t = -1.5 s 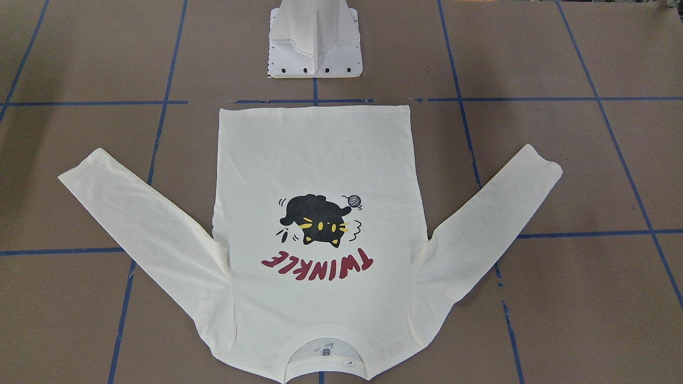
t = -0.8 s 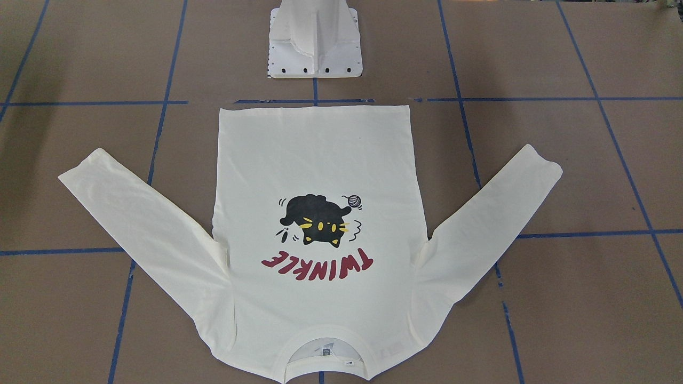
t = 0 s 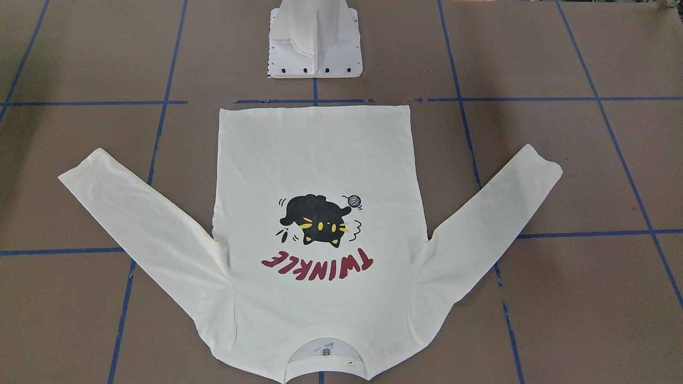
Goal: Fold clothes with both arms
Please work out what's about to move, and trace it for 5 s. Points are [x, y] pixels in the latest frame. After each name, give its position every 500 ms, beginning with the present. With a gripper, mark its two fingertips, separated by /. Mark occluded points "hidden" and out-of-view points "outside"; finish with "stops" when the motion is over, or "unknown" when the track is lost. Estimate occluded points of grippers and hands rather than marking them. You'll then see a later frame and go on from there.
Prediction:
cream long-sleeve cat shirt: [315, 243] [315, 243] [315, 243] [315, 243] [315, 243] [315, 243] [316, 243] [321, 244] [330, 245] [337, 245] [338, 245]
robot's right gripper: outside outside [47, 176]/[23, 178] [73, 177]/[52, 179] [76, 177]/[57, 179] [74, 178]/[64, 179] [81, 172]/[81, 173] [125, 181]/[124, 181] [205, 183]/[205, 183] [320, 197]/[319, 197] [396, 221]/[395, 221]

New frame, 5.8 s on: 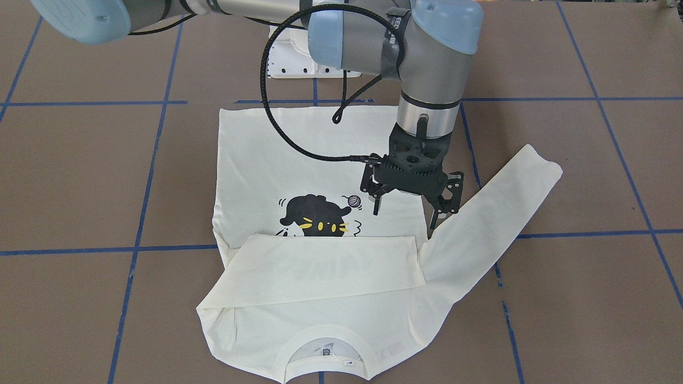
cream long-sleeve cat shirt: [339, 245] [339, 245] [339, 245] [339, 245] [339, 245] [339, 245] [339, 245] [337, 246] [333, 249] [328, 249] [324, 247]
robot's left gripper: outside [678, 159]/[635, 132] [621, 149]/[584, 126] [566, 151]/[533, 134] [549, 154]/[519, 140] [542, 154]/[520, 144] [536, 155]/[527, 151] [536, 166]/[535, 166] [509, 204]/[509, 203] [412, 225]/[412, 225] [279, 227]/[278, 227]
robot's right gripper: [429, 226]/[378, 213] [318, 228]/[265, 221] [139, 190]/[84, 199] [50, 158]/[1, 173] [33, 151]/outside stops

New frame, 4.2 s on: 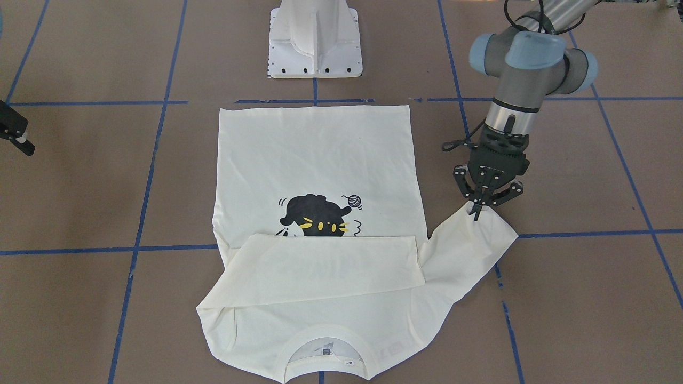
cream long-sleeve cat shirt: [331, 250] [326, 248] [322, 247] stops
robot's left gripper: [474, 218]/[473, 218] [348, 230]/[347, 229] [261, 226]/[260, 226] [256, 225]/[245, 224] [265, 217]/[220, 205] [322, 215]/[277, 197] [432, 209]/[386, 187] [468, 206]/[422, 184] [462, 200]/[417, 178] stops
robot's right gripper: [31, 153]/outside [31, 152]/outside [27, 152]/outside [27, 152]/outside [29, 154]/outside [60, 162]/[11, 176] [166, 181]/[114, 189] [235, 208]/[185, 210] [249, 236]/[203, 240] [254, 232]/[214, 236] [256, 228]/[220, 231]

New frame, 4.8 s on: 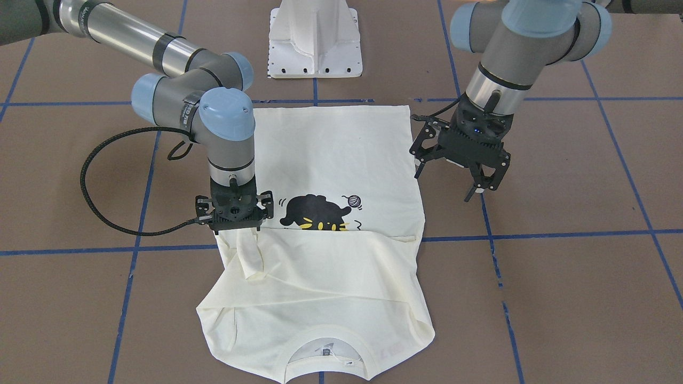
robot's left gripper: [464, 198]/[419, 177] [467, 197]/[423, 176] [468, 196]/[423, 176] [468, 196]/[423, 176] [467, 196]/[423, 175] [468, 196]/[424, 175] [457, 181]/[413, 160] [439, 134]/[399, 121] [421, 102]/[392, 100] [417, 97]/[395, 98] [416, 104]/[396, 105]
robot's right gripper: [256, 228]/[219, 232] [259, 226]/[224, 229] [254, 232]/[219, 235] [236, 242]/[199, 245] [214, 243]/[174, 246] [217, 239]/[171, 240] [237, 183]/[195, 182] [240, 113]/[205, 112] [226, 92]/[198, 93] [219, 92]/[191, 93] [218, 93]/[190, 94]

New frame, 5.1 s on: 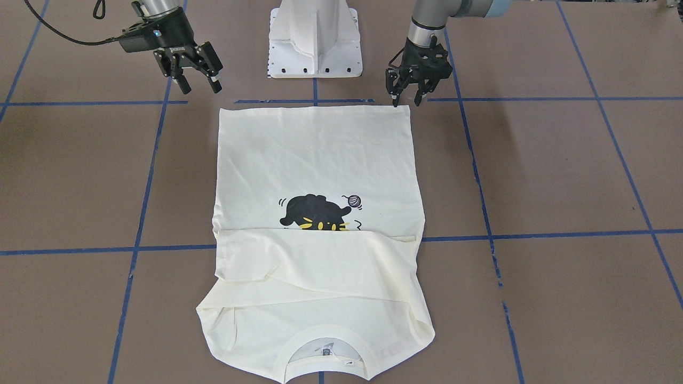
robot's left gripper: [416, 105]/[395, 106] [414, 109]/[395, 110] [414, 111]/[396, 112] [403, 113]/[401, 113] stops
robot's right gripper: [218, 93]/[190, 94] [218, 93]/[190, 94] [218, 94]/[189, 95] [218, 94]/[189, 95] [217, 95]/[189, 96] [213, 110]/[189, 108] [223, 116]/[204, 113] [226, 115]/[208, 112] [228, 113]/[212, 110] [228, 113]/[214, 109] [228, 110]/[227, 110]

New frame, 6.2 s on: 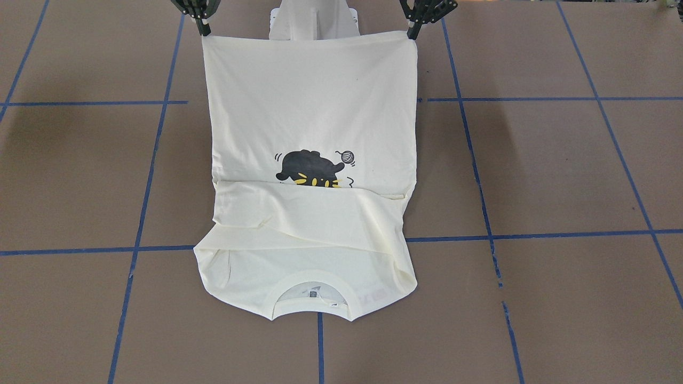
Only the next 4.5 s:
cream long-sleeve cat shirt: [309, 177] [312, 189] [315, 201] [315, 212] [315, 219] stops
robot's left gripper: [412, 39]/[411, 39] [409, 52]/[408, 52] [428, 129]/[427, 129] [423, 202]/[422, 202] [416, 237]/[415, 236] [425, 245]/[424, 245] [430, 248]/[429, 248] [438, 243]/[413, 239] [449, 196]/[410, 185] [432, 172]/[402, 165]
robot's right gripper: [207, 35]/[207, 35] [206, 40]/[206, 40] [207, 99]/[207, 99] [207, 173]/[207, 173] [203, 224]/[203, 224] [191, 237]/[191, 237] [187, 242]/[186, 242] [202, 241]/[174, 233] [200, 215]/[156, 212] [191, 201]/[149, 202]

